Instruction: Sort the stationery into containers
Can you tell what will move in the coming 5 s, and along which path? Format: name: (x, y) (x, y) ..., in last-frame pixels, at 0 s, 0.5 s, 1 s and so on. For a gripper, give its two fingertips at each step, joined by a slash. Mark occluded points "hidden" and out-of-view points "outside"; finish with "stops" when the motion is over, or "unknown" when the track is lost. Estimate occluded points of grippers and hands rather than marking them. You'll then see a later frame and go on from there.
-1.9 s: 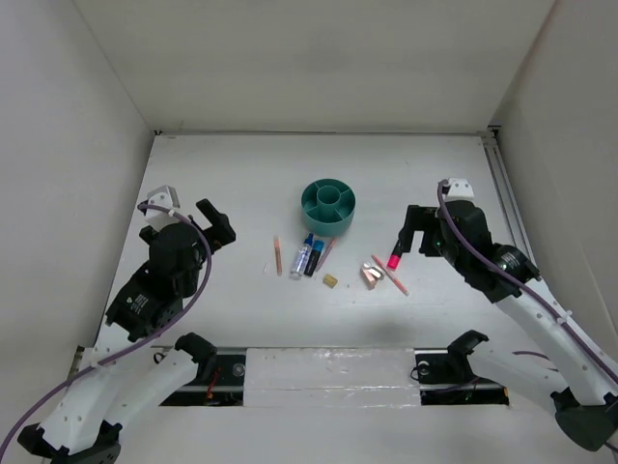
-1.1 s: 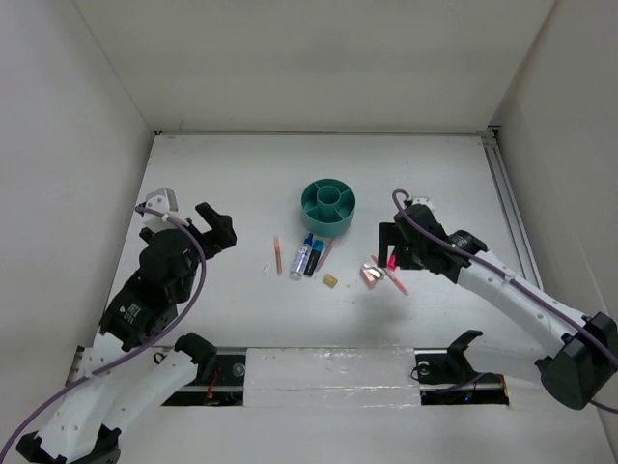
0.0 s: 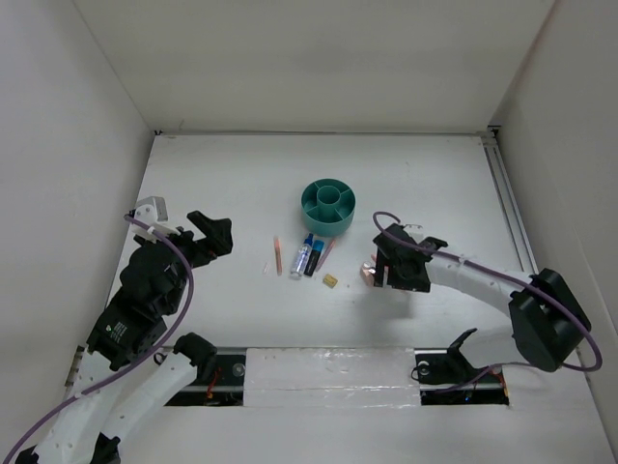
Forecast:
thin red highlighter pen: (390, 275) (390, 275) (389, 275) (387, 273) (385, 266) (379, 252) (375, 255) (372, 259) stops
robot's left gripper: (193, 229)/(229, 219) (193, 229)/(229, 219) (193, 229)/(230, 218) (193, 229)/(230, 218) (193, 229)/(229, 217) (206, 227)/(241, 215) (255, 251)/(285, 238) (247, 260)/(273, 247) (248, 270)/(268, 261) (250, 270)/(268, 263) (256, 266)/(271, 261)
robot's right gripper: (383, 284)/(414, 288) (379, 283)/(408, 285) (378, 281)/(399, 282) (388, 281)/(388, 281) (385, 280)/(385, 280) (377, 256)/(377, 256) (373, 263)/(373, 263) (373, 269)/(373, 269) stops

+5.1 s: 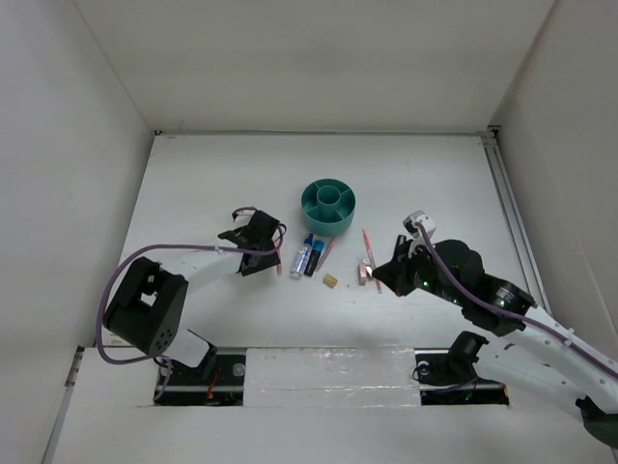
thin red highlighter pen: (372, 261) (374, 260) (375, 260) (375, 260) (375, 260) (375, 260) (375, 260) (375, 260) (371, 262) (359, 266) (343, 271)
robot's left gripper: (256, 266)/(270, 261) (255, 264)/(267, 260) (260, 263)/(268, 261) (261, 262)/(268, 260) (266, 264)/(274, 263) (267, 265)/(271, 263) (268, 265)/(274, 264) (271, 268)/(276, 266) (272, 268)/(274, 267) (281, 240)/(282, 240) (285, 189)/(286, 189)
robot's right gripper: (373, 270)/(373, 270) (375, 270)/(375, 270) (376, 270)/(376, 270) (376, 270)/(376, 270) (376, 270)/(376, 270) (376, 270)/(376, 270) (376, 270)/(376, 270) (376, 270)/(376, 270) (376, 270)/(376, 270) (372, 272)/(372, 272) (342, 278)/(342, 278)

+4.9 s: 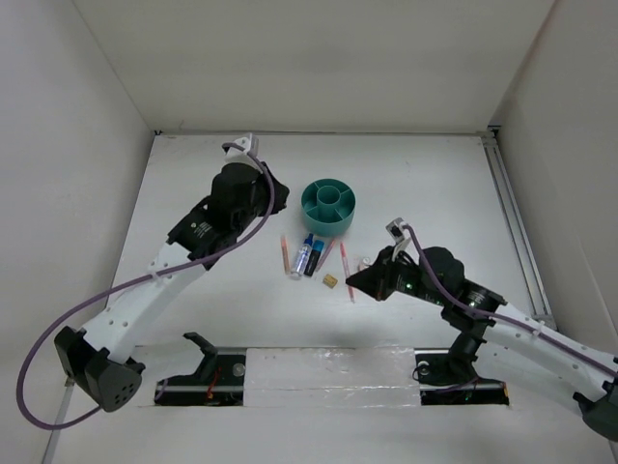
thin red highlighter pen: (347, 272) (325, 266) (304, 261) (294, 260) (294, 255) (294, 250) (293, 250) (288, 256) (287, 255) (287, 250) (290, 245)
robot's left gripper: (285, 189)/(286, 188) (284, 192)/(285, 192) (291, 204)/(292, 204) (291, 203)/(292, 204) (291, 203)/(292, 204) (290, 203)/(291, 204) (283, 198)/(285, 198) stops
robot's right gripper: (346, 279)/(346, 279) (308, 284)/(308, 284) (301, 273)/(301, 273) (292, 272)/(292, 272) (292, 267)/(292, 267) (292, 263)/(292, 263) (291, 264)/(291, 264) (287, 268)/(287, 268) (286, 267)/(286, 267) (287, 261)/(287, 261) (290, 257)/(290, 257)

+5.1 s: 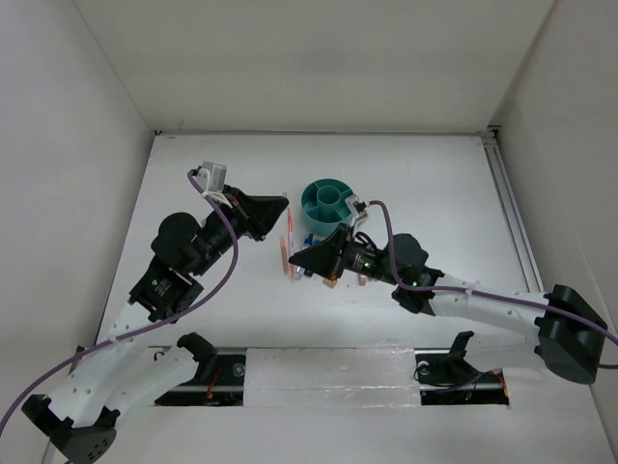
thin red highlighter pen: (291, 244) (288, 247) (288, 247) (289, 244) (289, 241) (289, 237) (290, 235) (294, 237) (294, 233) (296, 225) (295, 217)
small clear pen cap: (285, 198) (284, 197) (284, 198) (286, 200) (286, 200) (288, 201) (291, 200) (291, 203) (293, 200) (294, 194) (292, 185)
robot's left gripper: (284, 198)/(285, 198) (283, 196)/(284, 196) (283, 197)/(285, 197) (285, 199)/(286, 199) (285, 199)/(286, 199) (286, 200)/(287, 200) (291, 199)/(292, 200) (290, 202)/(291, 203) (292, 201)/(294, 201) (294, 196)/(295, 196) (293, 188)/(294, 189)
robot's right gripper: (289, 257)/(289, 257) (287, 261)/(287, 261) (287, 260)/(287, 260) (288, 256)/(288, 256) (288, 256)/(288, 256) (288, 249)/(288, 249) (287, 249)/(287, 249) (293, 248)/(293, 248) (294, 244)/(294, 244) (296, 238)/(296, 238) (295, 229)/(295, 229)

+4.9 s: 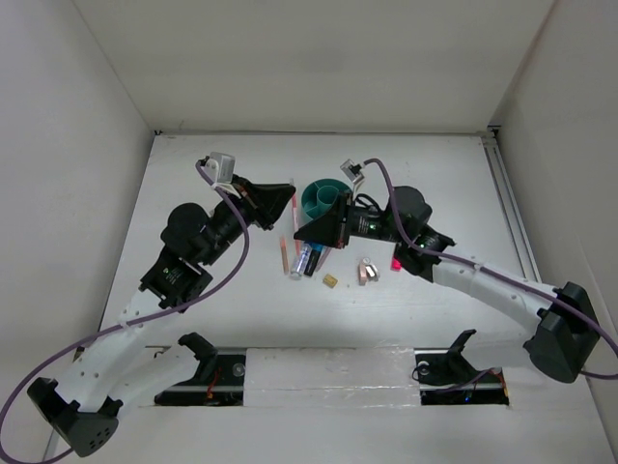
thin red highlighter pen: (295, 218) (292, 207) (288, 195) (316, 168) (328, 168) (327, 177) (323, 188) stops
small clear pen cap: (292, 186) (290, 176) (288, 167) (315, 144) (327, 147) (326, 158) (321, 173) stops
robot's left gripper: (293, 188)/(294, 189) (286, 192)/(288, 193) (256, 200)/(288, 206) (220, 223)/(257, 217) (221, 223)/(258, 219) (226, 222)/(264, 221) (228, 222)/(265, 222) (224, 222)/(262, 220) stops
robot's right gripper: (295, 230)/(295, 230) (286, 235)/(286, 235) (283, 212)/(283, 212) (319, 177)/(319, 177) (326, 176)/(326, 176) (328, 186)/(328, 186) (324, 193)/(333, 185) (312, 176)/(342, 174) (333, 232)/(354, 237) (326, 245)/(341, 248) (326, 248)/(339, 252)

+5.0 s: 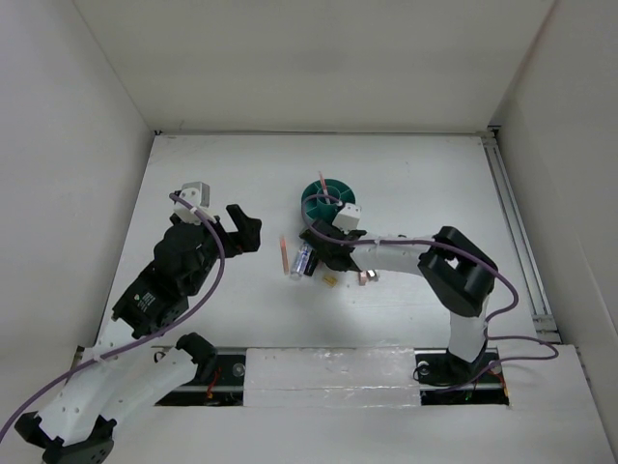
purple and pink pen: (326, 254) (326, 254) hidden hidden (356, 172) (325, 173) (319, 178) (323, 182) (324, 191) stops
robot's left gripper: (222, 223)/(259, 220) (223, 223)/(260, 220) (223, 224)/(260, 221) (225, 224)/(262, 221) (226, 224)/(263, 221) (227, 223)/(264, 221) (231, 224)/(268, 223) (235, 223)/(272, 225) (238, 223)/(274, 225) (235, 223)/(272, 223) (191, 237)/(227, 219)
robot's right gripper: (326, 248)/(339, 252) (332, 249)/(336, 250) (339, 253)/(342, 254) (365, 236)/(368, 237) (350, 163)/(353, 162) (319, 169)/(321, 167) (317, 176)/(318, 174) (320, 180)/(321, 179) (322, 188)/(324, 183) (319, 185)/(330, 161) (268, 217)/(295, 205)

